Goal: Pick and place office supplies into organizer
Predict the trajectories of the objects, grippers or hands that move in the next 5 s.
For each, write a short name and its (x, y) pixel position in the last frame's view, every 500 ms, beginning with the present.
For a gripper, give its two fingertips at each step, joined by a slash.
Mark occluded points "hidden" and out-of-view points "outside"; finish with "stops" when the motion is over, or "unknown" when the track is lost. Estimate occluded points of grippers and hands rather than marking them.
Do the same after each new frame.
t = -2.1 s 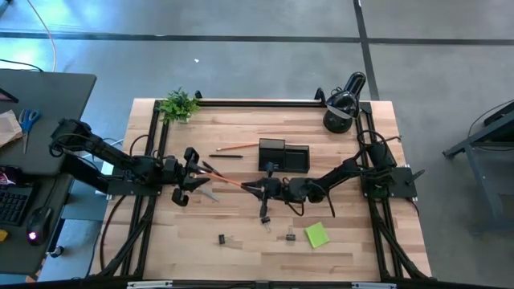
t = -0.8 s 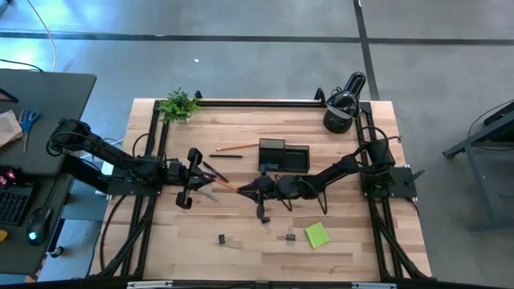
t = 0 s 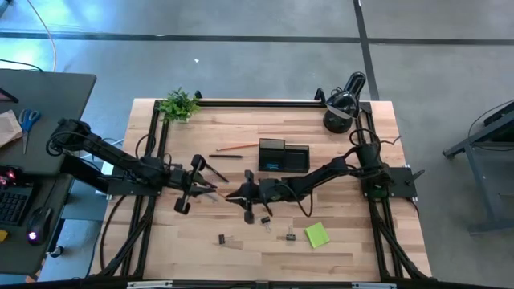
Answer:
robot's right gripper: (226, 200)/(226, 197) (223, 200)/(223, 194) (216, 200)/(216, 189) (217, 202)/(216, 195) (217, 201)/(217, 197) (217, 199)/(217, 199) (217, 201)/(217, 194) (215, 203)/(215, 195) (214, 199)/(214, 199) (214, 198)/(214, 197) (216, 189)/(216, 189)

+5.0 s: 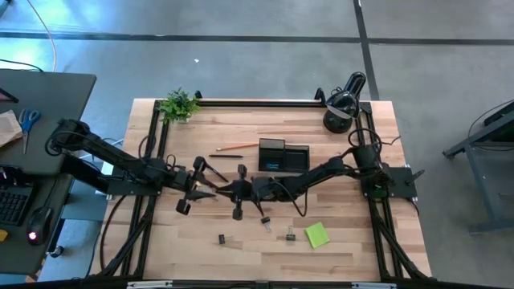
orange pencil: (218, 190) (222, 188) (237, 176) (259, 164) (274, 142) (273, 137) (272, 138) (270, 140) (267, 141) stops
robot's left gripper: (218, 190)/(215, 197) (212, 184)/(209, 192) (208, 181)/(205, 189) stops
robot's right gripper: (216, 189)/(216, 189) (218, 185)/(218, 185) (234, 174)/(234, 174) (254, 158)/(254, 158) (271, 137)/(271, 137) (269, 132)/(269, 132) (268, 136)/(269, 136) (268, 141)/(268, 140) (266, 141)/(270, 136) (247, 156)/(250, 150) (222, 175)/(225, 169)

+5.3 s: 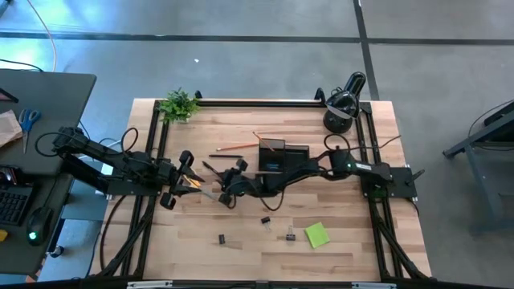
black pen: (214, 171) (215, 170) (214, 172) (222, 169) (233, 164) (244, 158) (233, 171) (226, 177) (222, 179) (218, 181) (218, 182)
robot's left gripper: (204, 183)/(201, 190) (204, 182)/(201, 190) (204, 182)/(202, 190) (205, 182)/(203, 190) (205, 182)/(203, 190) (206, 181)/(203, 189) (213, 179)/(211, 187) (215, 179)/(214, 186) (215, 180)/(214, 182) stops
robot's right gripper: (216, 180)/(219, 174) (220, 180)/(224, 175) (224, 178)/(225, 177) (230, 175)/(230, 174) (242, 171)/(242, 170) (256, 165)/(256, 165) (244, 177)/(244, 176) (235, 184)/(235, 183) (234, 186)/(234, 185) stops

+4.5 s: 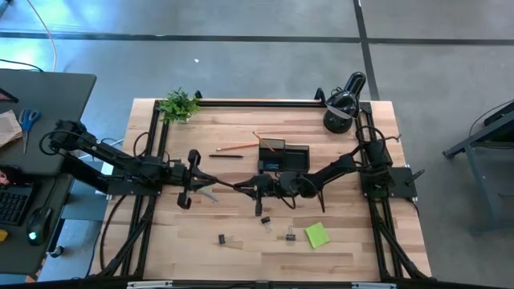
black pen: (218, 181) (218, 182) (221, 190) (221, 193) (221, 193) (221, 192) (222, 185) (234, 171) (249, 159) (265, 148) (273, 142)
robot's left gripper: (216, 182)/(216, 182) (216, 183)/(216, 183) (215, 190)/(215, 190) (215, 192)/(215, 192) (217, 192)/(217, 192) (217, 192)/(217, 192) (219, 183)/(217, 190) (211, 170)/(210, 181) (210, 172)/(209, 182) (215, 174)/(213, 185) (216, 177)/(215, 187)
robot's right gripper: (234, 187)/(234, 186) (234, 190)/(234, 189) (235, 196)/(236, 189) (234, 195)/(234, 188) (218, 200)/(218, 193) (218, 195)/(218, 192) (218, 186)/(218, 185) (229, 169)/(230, 168) (262, 138)/(262, 138) (265, 136)/(266, 136) (265, 140)/(268, 137)

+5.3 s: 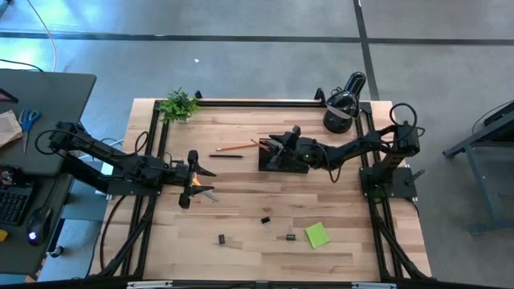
yellow and white scissors: (200, 185) (200, 185) (200, 185) (200, 185) (200, 185) (200, 185) (200, 185) (205, 185) (210, 185) (219, 188) (228, 196)
robot's right gripper: (264, 142)/(268, 137) (258, 159)/(260, 153) (256, 171)/(258, 164) (259, 186)/(260, 180) (253, 190)/(255, 183) (220, 195)/(223, 189) (207, 199)/(209, 192) (212, 195)/(214, 191) (216, 193)/(216, 192) (237, 200)/(238, 199) (246, 210)/(247, 208)

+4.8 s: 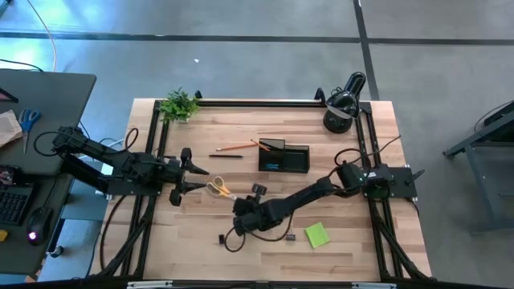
robot's right gripper: (243, 205)/(244, 203) (245, 211)/(246, 207) (233, 206)/(237, 197) (230, 209)/(232, 203) (227, 208)/(228, 206) (236, 204)/(236, 204) (224, 203)/(225, 201) (214, 204)/(215, 198) (214, 211)/(214, 208) (217, 210)/(218, 206) (225, 209)/(225, 206)

